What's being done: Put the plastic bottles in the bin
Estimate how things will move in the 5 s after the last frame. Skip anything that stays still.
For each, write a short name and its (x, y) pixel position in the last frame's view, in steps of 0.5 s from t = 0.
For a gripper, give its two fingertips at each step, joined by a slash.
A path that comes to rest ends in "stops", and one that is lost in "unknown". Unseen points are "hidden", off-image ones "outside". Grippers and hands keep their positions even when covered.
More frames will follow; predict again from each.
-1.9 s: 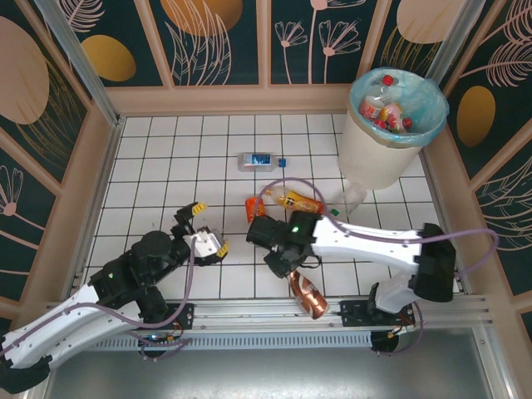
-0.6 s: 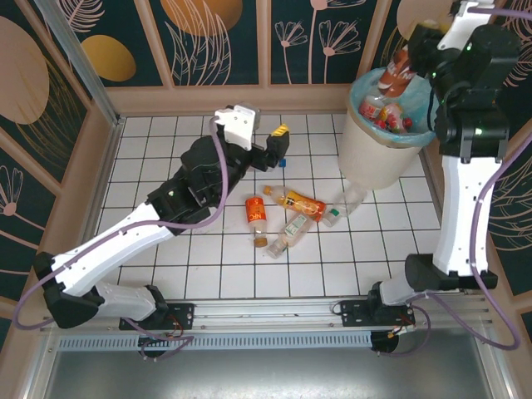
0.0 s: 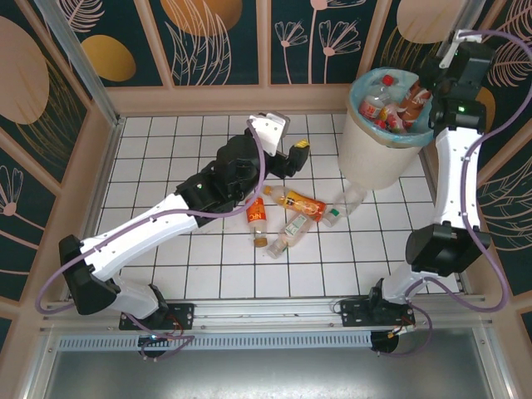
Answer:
brown coffee bottle: (415, 101) (407, 116) (396, 118) stops
robot's left gripper: (274, 127)/(304, 140) (282, 129)/(311, 143) (281, 130)/(309, 143) (266, 133)/(295, 143) (257, 133)/(286, 141) (247, 154)/(275, 161) (228, 173)/(257, 177) (196, 177)/(225, 176) (202, 173)/(231, 175) (208, 168)/(237, 172) (210, 172)/(239, 178)
robot's right gripper: (432, 60)/(442, 63) (414, 88)/(423, 90) (392, 105)/(401, 105) (377, 84)/(395, 84) (372, 86)/(388, 88) (315, 144)/(332, 142) (277, 201)/(290, 187) (282, 225)/(287, 207) (291, 227)/(293, 209) (292, 235)/(293, 217) (291, 243)/(289, 225)

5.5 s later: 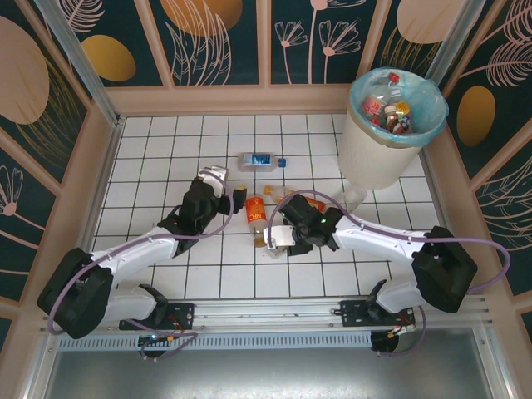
clear bottle with pale label: (290, 234) (289, 234) (287, 231) (283, 227) (284, 215) (313, 171) (376, 111) (404, 94) (390, 110) (383, 116) (382, 122)
robot's left gripper: (212, 178)/(240, 186) (203, 181)/(232, 186) (192, 185)/(222, 189) (190, 186)/(221, 189) (189, 177)/(220, 180) (211, 147)/(238, 153) (269, 111)/(292, 121) (312, 112)/(332, 122) (311, 120)/(332, 129) (309, 121)/(331, 129) (292, 119)/(316, 127)
robot's right gripper: (290, 246)/(287, 229) (293, 246)/(290, 231) (281, 257)/(276, 238) (278, 256)/(273, 242) (270, 243)/(270, 230) (280, 167)/(289, 153) (378, 76)/(394, 72) (401, 64)/(414, 64) (382, 90)/(394, 90) (363, 88)/(382, 85) (340, 80)/(357, 75)

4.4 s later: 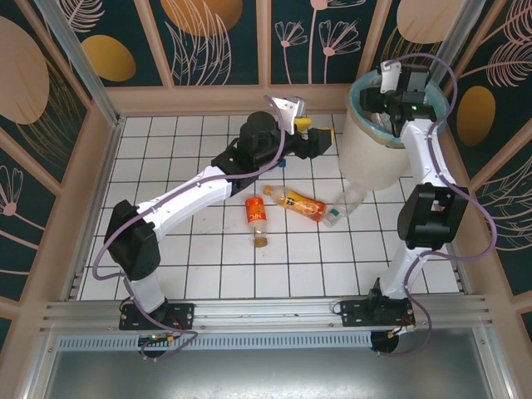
yellow-label tea bottle: (297, 202) (297, 202) (297, 202) (297, 203) (298, 202) (302, 179) (339, 102) (416, 73) (419, 86) (417, 96) (406, 105)
robot's left gripper: (311, 121)/(331, 130) (298, 121)/(322, 129) (251, 142)/(279, 148) (209, 183)/(238, 183) (204, 184)/(232, 183) (205, 182)/(233, 181) (259, 115)/(287, 120) (344, 71)/(366, 82) (352, 93)/(373, 104) (348, 106)/(368, 118) (340, 110)/(361, 123)
robot's right gripper: (365, 94)/(382, 91) (353, 74)/(370, 70) (283, 149)/(297, 139) (275, 195)/(289, 184) (277, 200)/(289, 189) (274, 179)/(285, 170) (323, 82)/(343, 72) (406, 49)/(430, 46) (407, 62)/(428, 60) (405, 79)/(426, 80) (397, 85)/(421, 86)

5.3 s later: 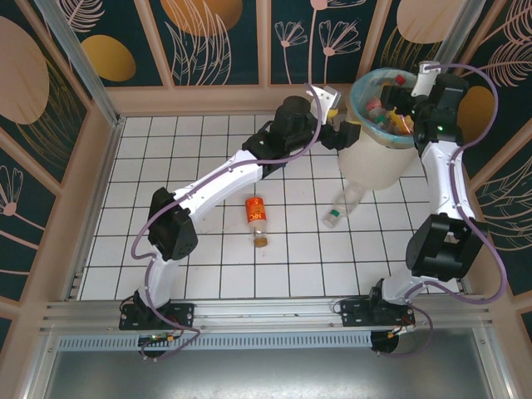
clear bottle with green neck band: (346, 204) (346, 204) (346, 204) (346, 204) (346, 204) (346, 205) (338, 189) (326, 161) (314, 134) (346, 108) (383, 90)
robot's left gripper: (337, 111)/(359, 124) (325, 113)/(348, 125) (303, 121)/(328, 132) (259, 154)/(287, 166) (246, 169)/(274, 180) (246, 173)/(273, 181) (247, 173)/(274, 182) (249, 173)/(276, 181) (249, 158)/(276, 167) (242, 152)/(270, 161) (266, 156)/(291, 165)
robot's right gripper: (388, 88)/(415, 89) (393, 95)/(408, 96) (379, 83)/(402, 85) (311, 171)/(332, 171) (330, 196)/(358, 207) (335, 196)/(359, 208) (336, 203)/(350, 209) (305, 200)/(319, 200) (294, 144)/(310, 139) (359, 82)/(379, 78) (375, 95)/(393, 93)

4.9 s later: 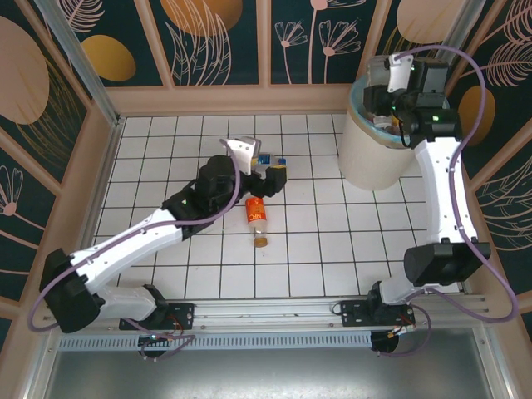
clear bottle with green neck band: (381, 89) (387, 98) (379, 114) (379, 110) stops
orange-label bottle with brown cap: (257, 219) (257, 219) (257, 219) (257, 219) (257, 219) (257, 219) (257, 219) (256, 218) (256, 217) (296, 175) (386, 83)
robot's left gripper: (258, 157)/(284, 166) (276, 152)/(300, 160) (274, 155)/(298, 163) (278, 155)/(302, 164) (270, 148)/(296, 157) (208, 162)/(240, 164) (197, 199)/(226, 194) (197, 215)/(223, 209) (193, 216)/(219, 208) (194, 191)/(223, 186) (260, 129)/(286, 131)
robot's right gripper: (370, 92)/(388, 90) (380, 98)/(397, 97) (379, 100)/(399, 99) (371, 111)/(387, 112) (336, 105)/(365, 104) (254, 176)/(279, 166) (237, 217)/(260, 208) (241, 215)/(264, 210) (244, 217)/(262, 211) (259, 185)/(275, 181) (378, 70)/(397, 74)

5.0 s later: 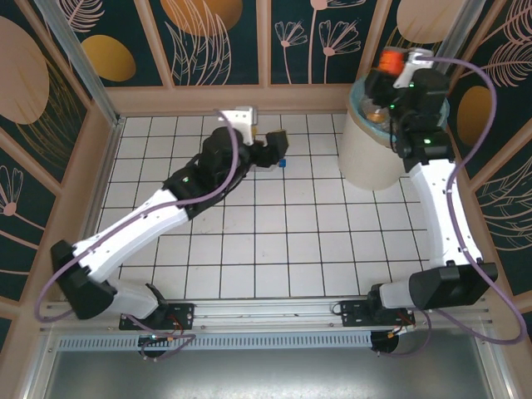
orange-label bottle with brown cap: (385, 82) (397, 93) (396, 99) (397, 102) (409, 112) (416, 122) (417, 124) hidden (417, 124) stops
robot's left gripper: (256, 130)/(282, 132) (305, 142)/(328, 148) (299, 150)/(323, 155) (294, 149)/(318, 154) (292, 147)/(317, 151) (293, 149)/(318, 154) (291, 147)/(318, 154) (267, 139)/(298, 149) (217, 150)/(248, 151) (196, 171)/(224, 165) (187, 184)/(214, 176)
robot's right gripper: (373, 72)/(393, 76) (398, 77)/(417, 82) (386, 91)/(403, 94) (385, 91)/(407, 96) (406, 69)/(431, 75) (403, 101)/(417, 105) (393, 87)/(412, 95) (339, 94)/(363, 96) (248, 133)/(270, 124) (228, 139)/(250, 129) (251, 148)/(272, 141)

